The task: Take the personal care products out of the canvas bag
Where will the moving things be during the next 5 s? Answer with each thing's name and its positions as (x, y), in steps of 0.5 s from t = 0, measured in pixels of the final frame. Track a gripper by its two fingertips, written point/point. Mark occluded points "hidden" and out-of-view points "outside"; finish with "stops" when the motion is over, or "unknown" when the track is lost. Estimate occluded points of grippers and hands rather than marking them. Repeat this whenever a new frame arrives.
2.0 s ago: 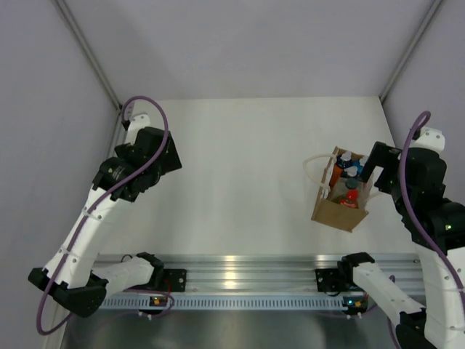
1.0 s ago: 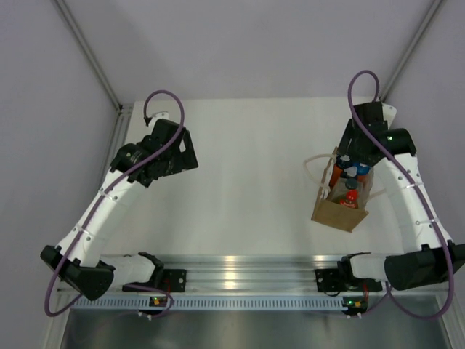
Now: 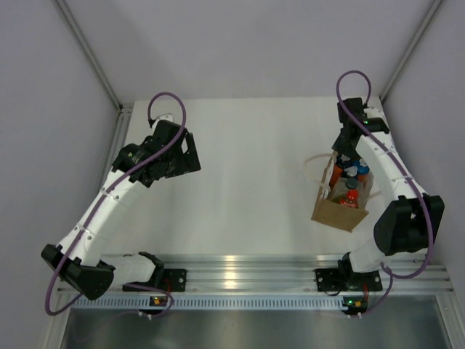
orange pump bottle with navy top: (339, 171) (339, 171) (339, 171) (339, 171) (339, 170) (342, 163) (352, 143) (350, 130) (310, 126) (265, 133) (240, 143)
robot's right gripper: (342, 152)/(351, 156) (343, 153)/(350, 157) (343, 153)/(350, 157) (346, 153)/(348, 155) (346, 153)/(348, 155) (350, 145)/(353, 147) (363, 124)/(366, 126) (363, 105)/(366, 106) (315, 102)/(317, 102) (263, 112)/(265, 111) (236, 125)/(239, 125)

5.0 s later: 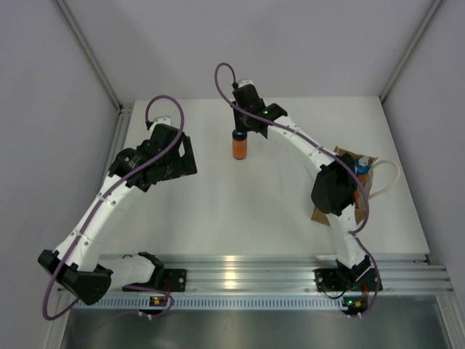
orange pump bottle with light blue top: (357, 174) (357, 174) (357, 174) (357, 174) (357, 174) (357, 174) (357, 174) (357, 174) (358, 174) (362, 164) (364, 142)
robot's left gripper: (163, 172)/(191, 167) (163, 172)/(191, 167) (171, 174)/(199, 170) (194, 180)/(220, 180) (194, 185)/(221, 186) stops
robot's right gripper: (237, 125)/(239, 125) (230, 125)/(246, 121) (346, 122)/(362, 128) (369, 154)/(379, 159) (361, 156)/(369, 159) (362, 161)/(365, 162) (361, 160)/(366, 162) (362, 158)/(367, 161) (363, 159)/(366, 160) (369, 145)/(373, 147) (381, 110)/(385, 111)

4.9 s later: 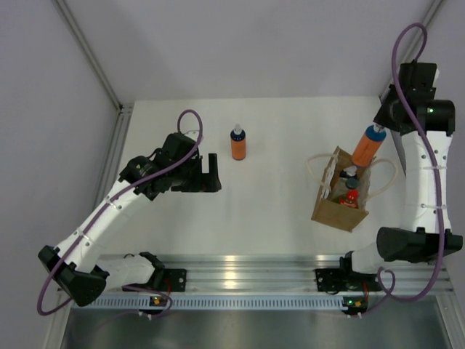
orange pump bottle with light blue top: (368, 145) (342, 128) (295, 133) (266, 139) (264, 140) stops
robot's right gripper: (380, 120)/(384, 121) (347, 103)/(351, 103) (290, 107)/(294, 106) (261, 124)/(264, 123) (254, 123)/(269, 120) (357, 128)/(368, 134) (355, 157)/(363, 163) (352, 163)/(360, 169) (350, 167)/(355, 172) (350, 167)/(353, 170) (351, 168)/(352, 169)

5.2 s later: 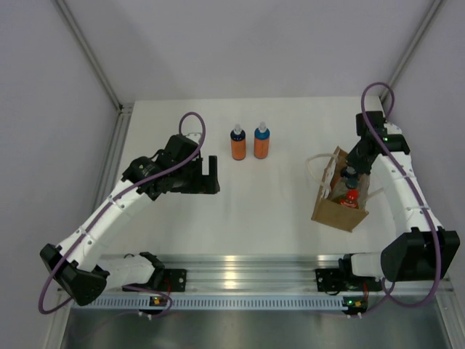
orange pump bottle with navy top: (344, 182) (352, 160) (348, 136) (308, 131) (290, 140) (281, 146) stops
robot's right gripper: (352, 166)/(354, 167) (362, 142)/(364, 143) (358, 114)/(360, 114) (315, 109)/(318, 109) (288, 125)/(290, 125) (276, 131)/(291, 130) (299, 118)/(320, 121) (344, 164)/(366, 175) (339, 178)/(366, 190) (340, 176)/(365, 192) (344, 172)/(358, 195)

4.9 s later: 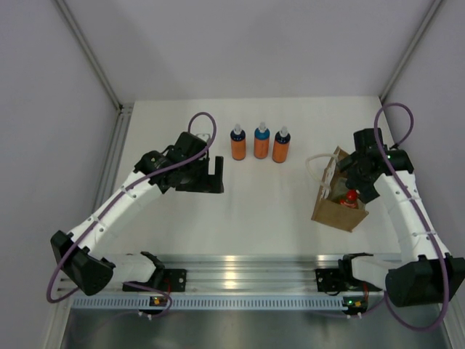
clear bottle with dark cap: (341, 192) (341, 190) (341, 188) (341, 188) (341, 189) (341, 189) (341, 189) (342, 186) (346, 173) (355, 157) (348, 143)
robot's right gripper: (343, 173)/(359, 195) (342, 175)/(356, 195) (344, 171)/(355, 186) (341, 169)/(358, 187) (346, 172)/(362, 189) (343, 171)/(357, 189) (342, 178)/(349, 187) (343, 175)/(350, 184) (348, 158)/(356, 167) (361, 147)/(370, 157) (370, 122)/(379, 132)

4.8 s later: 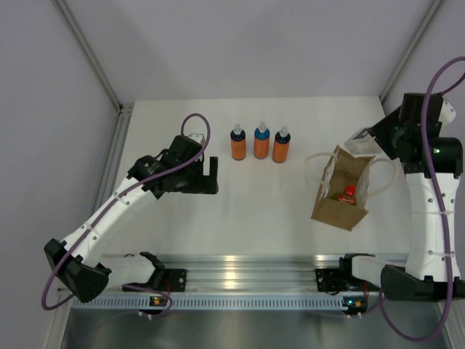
clear bottle with dark cap: (364, 142) (313, 143) (275, 148) (269, 155) (262, 162) (259, 165) stops
robot's left gripper: (191, 188)/(218, 189) (190, 187)/(217, 188) (184, 184)/(211, 182) (185, 185)/(212, 183) (186, 185)/(213, 183) (193, 187)/(219, 186) (197, 189)/(223, 188) stops
robot's right gripper: (373, 131)/(382, 141) (327, 119)/(337, 126) (267, 142)/(278, 144) (256, 158)/(266, 159) (250, 156)/(269, 156) (288, 137)/(309, 140) (340, 174)/(359, 179) (341, 187)/(357, 192) (345, 192)/(357, 195) (345, 189)/(355, 192) (345, 188)/(354, 190)

